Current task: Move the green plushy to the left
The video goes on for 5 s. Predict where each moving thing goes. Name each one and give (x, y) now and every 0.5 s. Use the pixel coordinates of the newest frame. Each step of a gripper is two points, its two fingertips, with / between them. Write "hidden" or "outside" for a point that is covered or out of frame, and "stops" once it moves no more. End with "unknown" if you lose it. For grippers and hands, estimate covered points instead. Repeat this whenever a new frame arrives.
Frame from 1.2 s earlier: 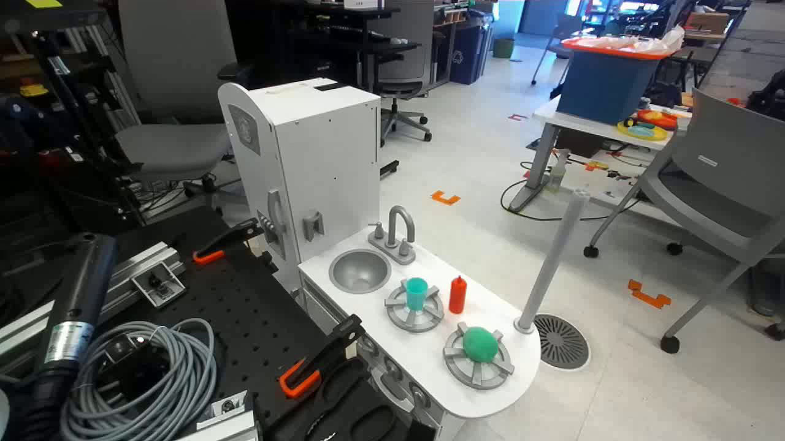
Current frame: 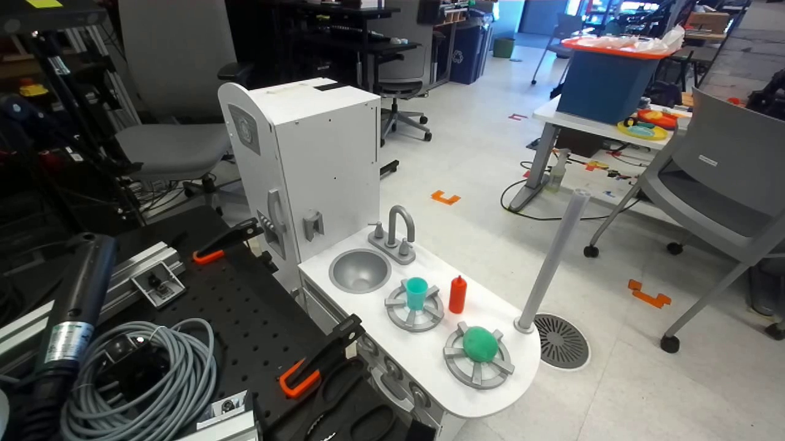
green plush ball: (480, 344) (480, 344) (480, 344) (480, 344) (480, 344) (480, 345) (479, 347) (470, 348) (457, 343) (441, 336) (432, 334)
gripper: (427, 25)/(357, 12) (459, 217)/(412, 186) (486, 296)/(450, 262) (496, 317)/(465, 285) (492, 337)/(464, 306) (492, 350)/(465, 318) (491, 355)/(477, 338) (477, 347)/(471, 341) (456, 351)/(449, 345) (454, 336)/(447, 332) (421, 333)/(414, 329)

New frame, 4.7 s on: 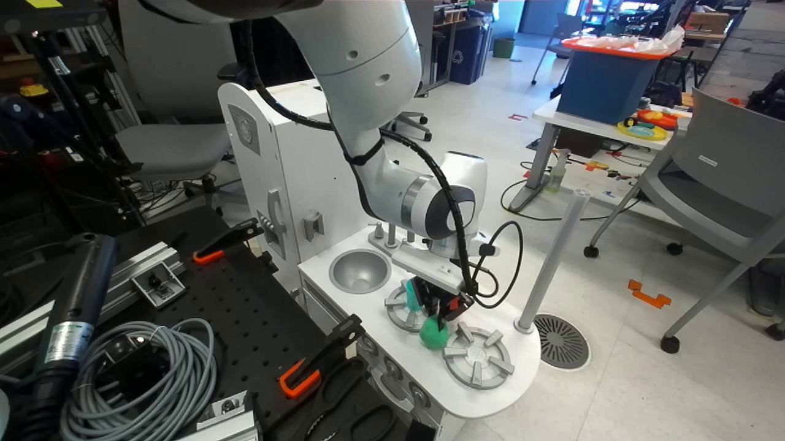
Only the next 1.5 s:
gripper: (439, 330)/(432, 326) (421, 335)/(414, 331) (431, 339)/(411, 327) (430, 334)/(395, 308)

